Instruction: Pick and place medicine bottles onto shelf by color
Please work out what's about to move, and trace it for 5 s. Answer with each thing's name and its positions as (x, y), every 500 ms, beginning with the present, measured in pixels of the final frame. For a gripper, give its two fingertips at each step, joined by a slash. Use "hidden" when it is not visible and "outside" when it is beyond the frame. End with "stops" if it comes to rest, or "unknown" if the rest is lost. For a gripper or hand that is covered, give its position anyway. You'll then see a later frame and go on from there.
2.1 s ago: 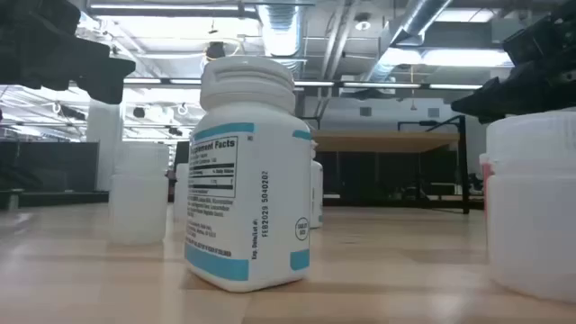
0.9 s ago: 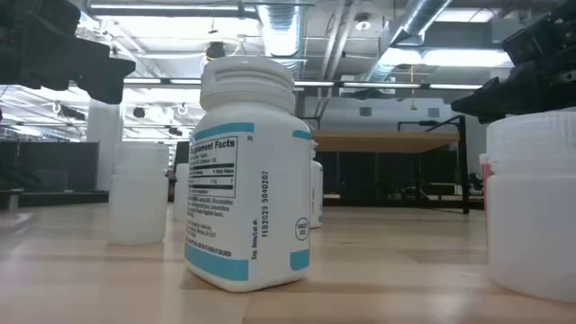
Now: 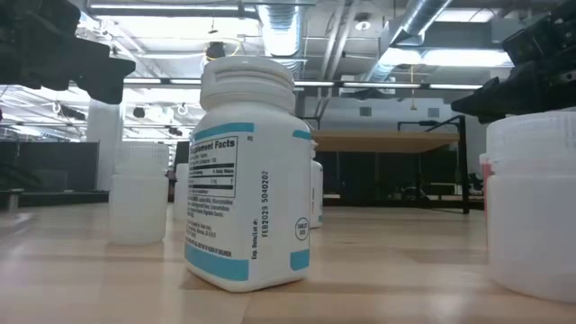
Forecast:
robot's left gripper: (132, 68)/(108, 55) (138, 70)/(118, 57) (154, 73)/(147, 58) (148, 26)/(141, 16) (186, 27)/(177, 8) (228, 30)/(223, 11) (237, 49)/(236, 28) (237, 49)/(236, 28) (237, 50)/(236, 29) (237, 50)/(236, 29) (236, 56)/(234, 37)
robot's right gripper: (462, 109)/(453, 112) (462, 108)/(452, 111) (449, 68)/(442, 74) (444, 58)/(437, 67) (452, 21)/(438, 48) (477, 10)/(452, 43) (531, 35)/(500, 75) outside outside outside outside

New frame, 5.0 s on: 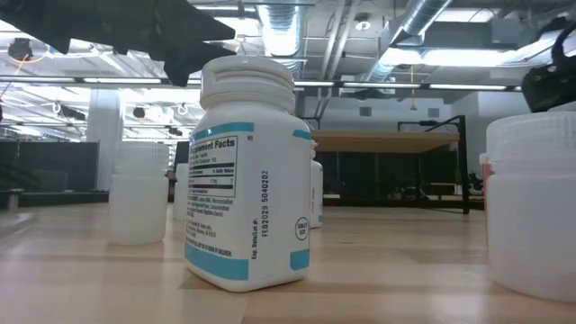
light blue bottle: hidden hidden hidden hidden (389, 79) (388, 90) (388, 107) (387, 124) stops
robot's right gripper: outside outside outside outside (422, 73)/(419, 80) (369, 73)/(372, 75) (385, 115)/(388, 116) (385, 126)/(389, 128) (387, 128)/(392, 130) (384, 128)/(392, 130) (374, 128)/(382, 130)

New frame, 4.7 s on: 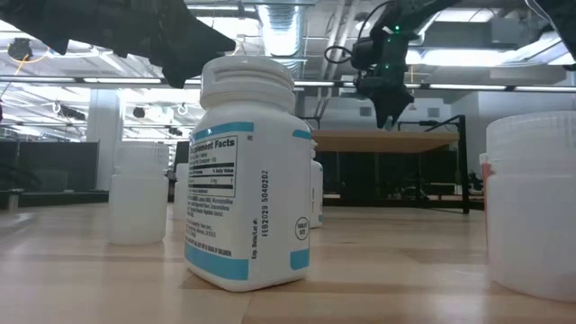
robot's left gripper: (235, 64)/(235, 48) (235, 64)/(235, 48) (235, 64)/(235, 48) (235, 64)/(235, 48) (235, 64)/(235, 48) (235, 64)/(235, 48) (235, 64)/(235, 48) (235, 64)/(235, 48) (235, 64)/(235, 48) (234, 68)/(234, 53) (231, 78)/(230, 64)
robot's right gripper: (380, 128)/(388, 130) (371, 123)/(379, 125) (383, 99)/(391, 101) (397, 55)/(403, 59) (413, 10)/(419, 17) outside/(424, 2) outside/(435, 3) outside outside/(471, 7) (515, 30)/(505, 45) outside

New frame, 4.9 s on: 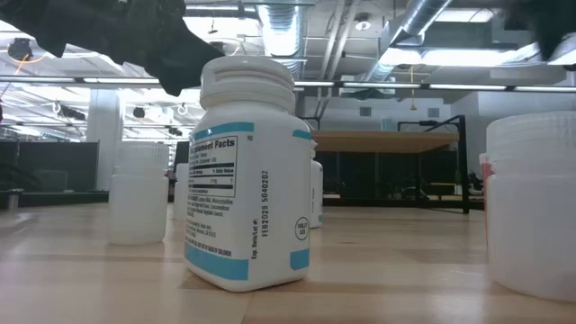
yellow bottle: hidden hidden hidden hidden hidden hidden (530, 92) (443, 79) (411, 79) (405, 100) (399, 121)
robot's right gripper: outside/(567, 58) outside outside outside outside outside (539, 78)/(529, 88) (446, 67)/(448, 75) (408, 63)/(412, 66) (400, 108)/(405, 109) (398, 117)/(405, 116)

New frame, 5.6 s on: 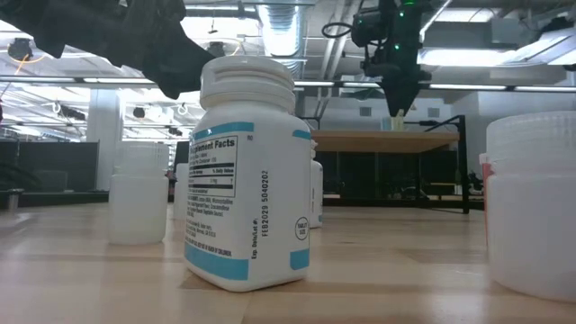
pink bottle: (506, 203) (506, 203) (506, 203) (506, 203) (506, 203) (505, 203) (504, 203) (473, 161) (435, 109) (410, 90) (410, 97)
robot's right gripper: (394, 117)/(404, 116) (393, 69)/(402, 72) (461, 8)/(459, 24) (555, 58)/(534, 80) outside/(559, 221) (542, 198)/(502, 200) (495, 183)/(467, 189) (470, 161)/(461, 164) (397, 54)/(400, 57) (399, 93)/(405, 93) (419, 97)/(424, 97)

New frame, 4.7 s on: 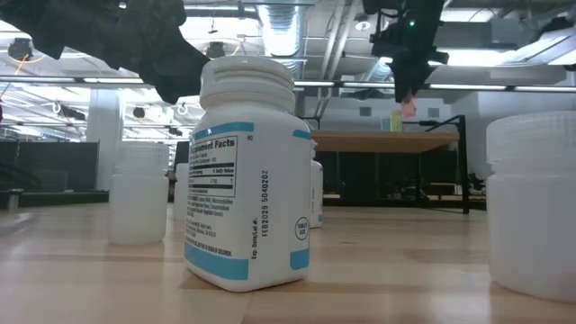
pink bottle: (409, 103) (411, 94) (405, 112) (405, 118) stops
robot's left gripper: (227, 89)/(225, 76) (227, 90)/(225, 77) (227, 90)/(225, 76) (227, 90)/(225, 76) (226, 90)/(225, 77) (226, 90)/(225, 77) (226, 90)/(225, 77) (227, 89)/(225, 76) (219, 107)/(218, 100) (188, 124)/(177, 111) (192, 188)/(173, 192)
robot's right gripper: (398, 102)/(403, 102) (407, 91)/(412, 93) (394, 109)/(399, 110) (396, 113)/(402, 115) (396, 114)/(403, 115) (394, 113)/(405, 115) (391, 87)/(401, 90) (439, 49)/(439, 59) (480, 40)/(475, 54) (483, 69)/(479, 79) (479, 78)/(475, 87)

